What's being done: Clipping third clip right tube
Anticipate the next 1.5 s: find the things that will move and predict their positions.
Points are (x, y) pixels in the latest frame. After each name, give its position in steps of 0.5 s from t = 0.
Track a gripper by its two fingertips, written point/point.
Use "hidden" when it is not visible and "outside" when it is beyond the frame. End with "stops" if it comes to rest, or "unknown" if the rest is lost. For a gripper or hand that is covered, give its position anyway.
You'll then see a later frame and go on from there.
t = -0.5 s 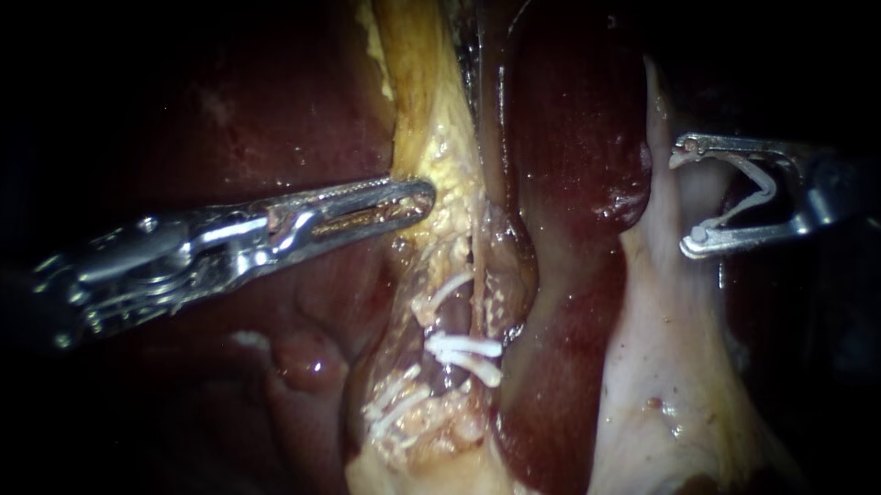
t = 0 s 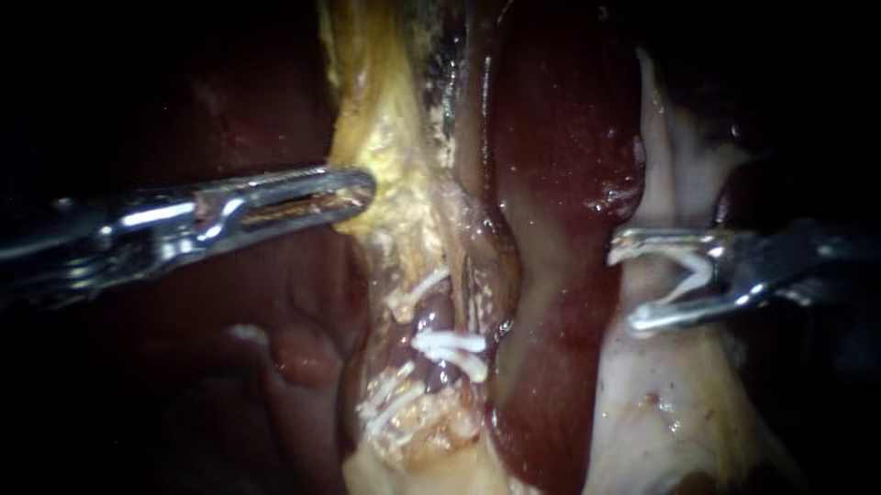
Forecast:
white surgical clip: (666, 279) (541, 311) (488, 304) (465, 308)
yellowish gallbladder: (399, 124) (376, 121) (368, 121) (366, 121)
left gripper: (369, 176)/(374, 191) (312, 167)/(317, 182) (303, 172)/(309, 187) (301, 172)/(307, 187)
right gripper: (614, 238)/(632, 322) (496, 276)/(501, 347) (448, 273)/(447, 336) (425, 278)/(423, 340)

